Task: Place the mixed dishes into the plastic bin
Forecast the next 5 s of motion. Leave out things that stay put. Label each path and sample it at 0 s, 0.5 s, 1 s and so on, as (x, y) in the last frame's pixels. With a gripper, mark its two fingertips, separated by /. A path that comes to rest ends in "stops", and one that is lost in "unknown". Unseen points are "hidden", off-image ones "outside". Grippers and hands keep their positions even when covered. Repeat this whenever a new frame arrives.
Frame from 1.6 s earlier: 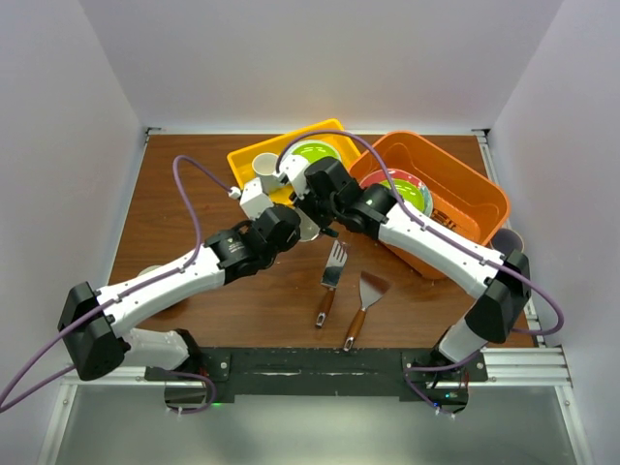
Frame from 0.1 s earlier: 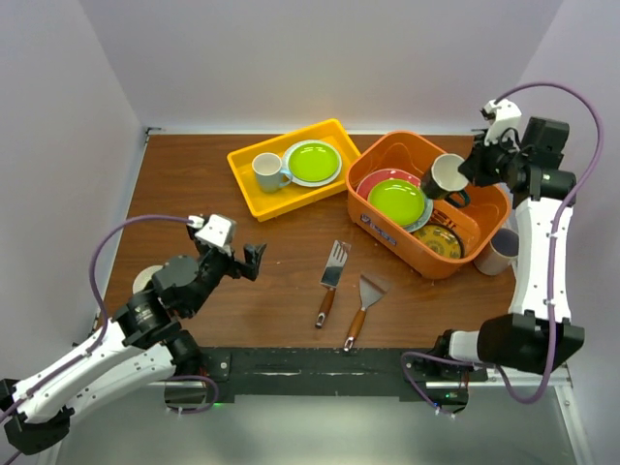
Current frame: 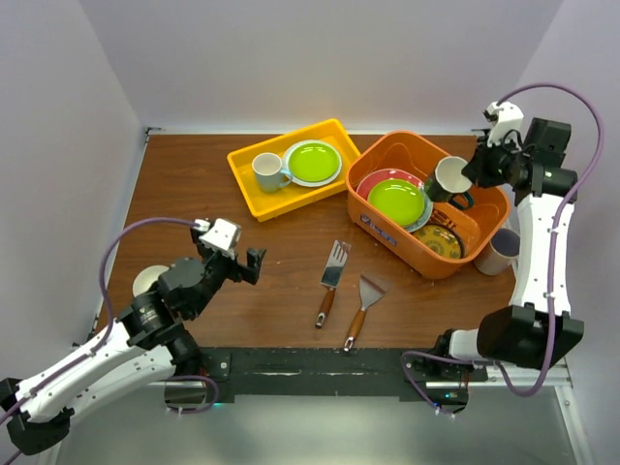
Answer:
dark green mug: (449, 181) (448, 192) (448, 202) (448, 211) (453, 218) (453, 222) (454, 225) (455, 227) stops
robot's right gripper: (464, 170)/(465, 170) (467, 180)/(467, 179) (462, 192)/(463, 192) (459, 200)/(460, 200) (467, 208)/(468, 208) (464, 213)/(466, 213) (461, 216)/(469, 214) (458, 214)/(471, 212) (454, 204)/(473, 199) (438, 191)/(458, 181) (364, 226)/(372, 206)

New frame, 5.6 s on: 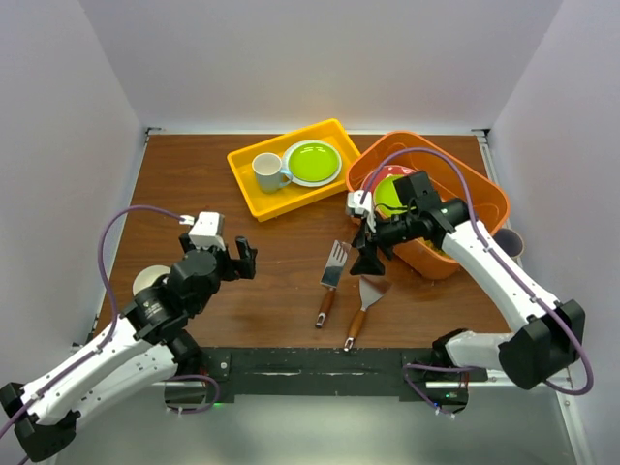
bowl with white interior: (152, 284) (152, 284) (161, 287) (168, 288) (176, 271) (205, 252) (235, 249) (264, 246) (286, 259) (308, 270) (327, 278)
robot's left gripper: (219, 246)/(255, 248) (175, 255)/(210, 242) (162, 277)/(185, 261) (176, 273)/(177, 272) (184, 250)/(185, 250) (229, 239)/(230, 239) (263, 247)/(263, 247) (285, 268)/(285, 268) (305, 293)/(305, 293) (317, 306)/(317, 307) (336, 302)/(336, 303)
robot's right gripper: (350, 272)/(351, 246) (352, 273)/(352, 245) (352, 273)/(353, 245) (353, 273)/(354, 244) (353, 273)/(354, 244) (353, 273)/(354, 243) (353, 272)/(354, 244) (354, 270)/(357, 241) (358, 253)/(363, 221) (354, 249)/(362, 220) (332, 276)/(337, 243)

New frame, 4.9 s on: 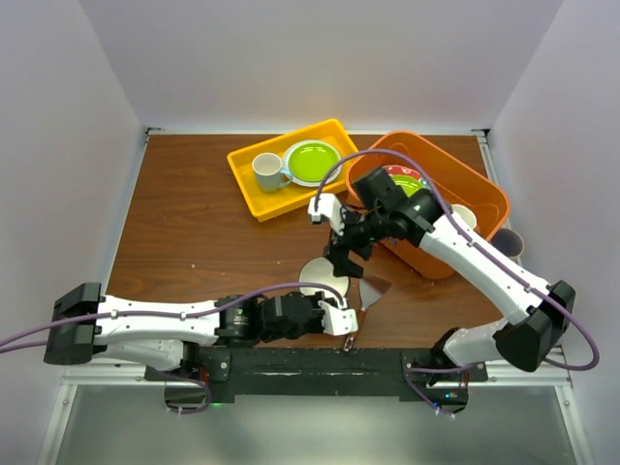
bowl with white interior: (324, 279) (334, 273) (351, 247) (383, 195) (404, 163) (407, 166) (403, 174) (401, 180) stops
robot's left gripper: (333, 304)/(333, 304) (344, 295)/(344, 295) (324, 259)/(342, 297) (250, 215)/(284, 241) (224, 226)/(258, 239) stops
robot's right gripper: (335, 274)/(340, 242) (336, 249)/(336, 247) (353, 233)/(354, 232) (402, 175)/(404, 174) (421, 159)/(423, 159) (426, 169)/(427, 169) (419, 183)/(421, 183) (414, 184)/(420, 185) (416, 181)/(432, 182) (415, 171)/(440, 168) (404, 192)/(432, 173)

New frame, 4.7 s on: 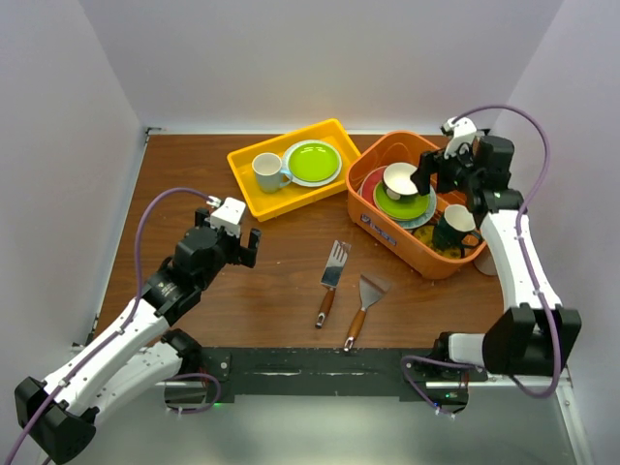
robot's right gripper: (411, 177)/(438, 168) (401, 199)/(428, 177) (400, 210)/(425, 186) (404, 220)/(428, 194) (414, 224)/(440, 198) (449, 220)/(481, 197) (481, 228)/(516, 207) (493, 239)/(528, 219) (496, 247)/(531, 226) (499, 250)/(533, 228) (506, 252)/(540, 231)

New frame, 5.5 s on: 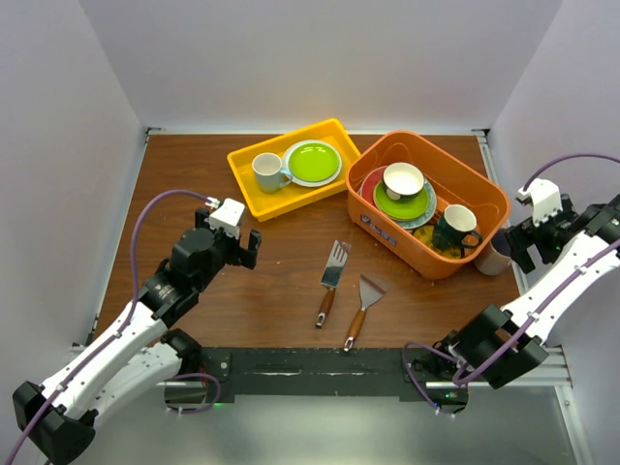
robot's right gripper: (513, 255)/(547, 234) (516, 257)/(549, 236) (518, 259)/(552, 237) (521, 261)/(554, 239) (523, 263)/(556, 242) (529, 268)/(563, 249) (532, 272)/(566, 252) (521, 277)/(549, 253) (491, 264)/(509, 237) (489, 270)/(499, 255) (495, 266)/(496, 265)

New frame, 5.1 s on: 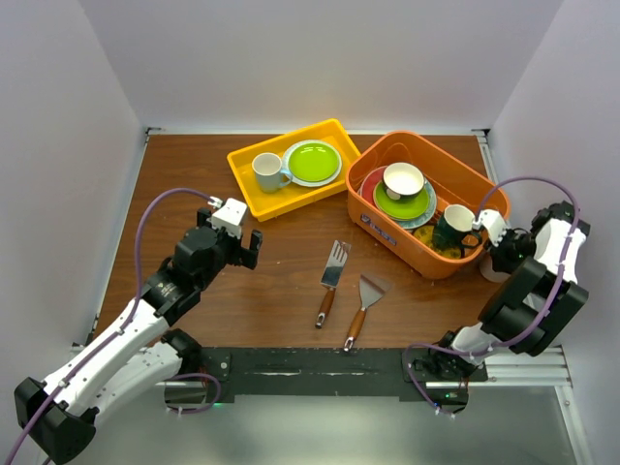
pale pink mug with purple interior: (501, 260) (513, 255) (524, 241) (533, 219) (512, 202) (474, 199) (460, 203) (460, 207) (460, 209) stops
robot's right gripper: (495, 268)/(496, 266) (507, 265)/(508, 263) (519, 252)/(521, 250) (528, 235)/(530, 232) (506, 215)/(508, 213) (473, 207)/(475, 204) (459, 211)/(461, 208) (460, 213)/(461, 211) (459, 215)/(460, 213) stops

